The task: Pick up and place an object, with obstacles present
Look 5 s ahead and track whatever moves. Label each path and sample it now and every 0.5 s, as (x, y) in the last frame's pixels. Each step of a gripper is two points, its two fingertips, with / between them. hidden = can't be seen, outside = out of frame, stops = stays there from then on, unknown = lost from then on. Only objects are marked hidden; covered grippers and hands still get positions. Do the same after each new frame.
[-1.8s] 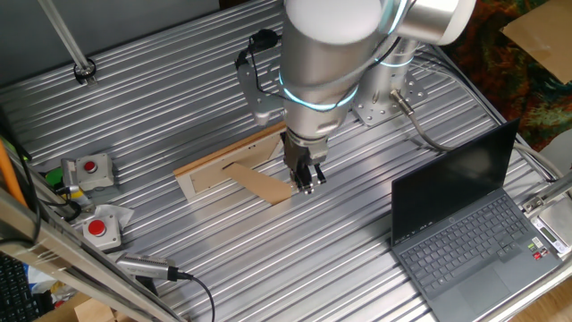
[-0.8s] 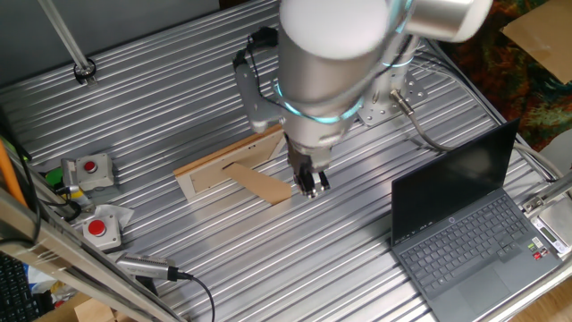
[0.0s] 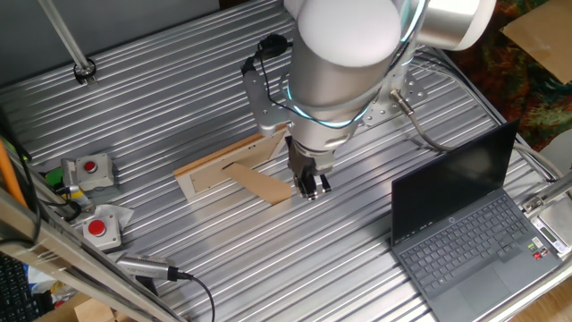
small wooden block: (303, 188) (302, 187) (301, 188) (301, 187) (301, 187) (301, 186) (300, 186) (298, 186) (294, 192) (287, 199) (278, 210)
gripper: (303, 188)/(298, 176) (303, 187)/(298, 176) (303, 188)/(299, 176) (303, 187)/(299, 175) (303, 187)/(299, 175) (303, 187)/(299, 175) (303, 188)/(299, 176) (303, 188)/(299, 176) (299, 194)/(296, 182) (291, 200)/(288, 189) (280, 212)/(277, 200)

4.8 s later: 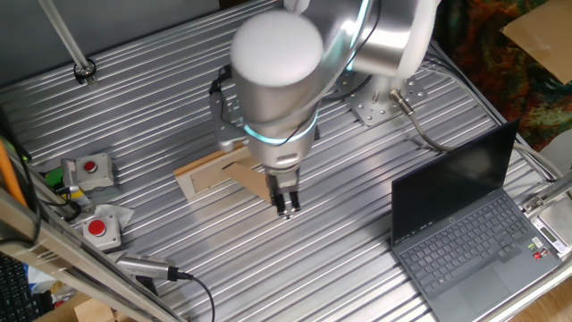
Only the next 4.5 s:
small wooden block: (280, 206) (275, 215) (270, 225) (268, 232) (270, 235) (271, 235) (271, 235) (271, 235) (268, 234) (262, 233)
gripper: (284, 209)/(280, 198) (276, 218)/(273, 206) (271, 225)/(268, 214) (269, 233)/(267, 222) (271, 238)/(268, 227) (272, 238)/(269, 227) (273, 238)/(270, 228) (273, 238)/(270, 228) (273, 239)/(271, 229) (275, 243)/(270, 223)

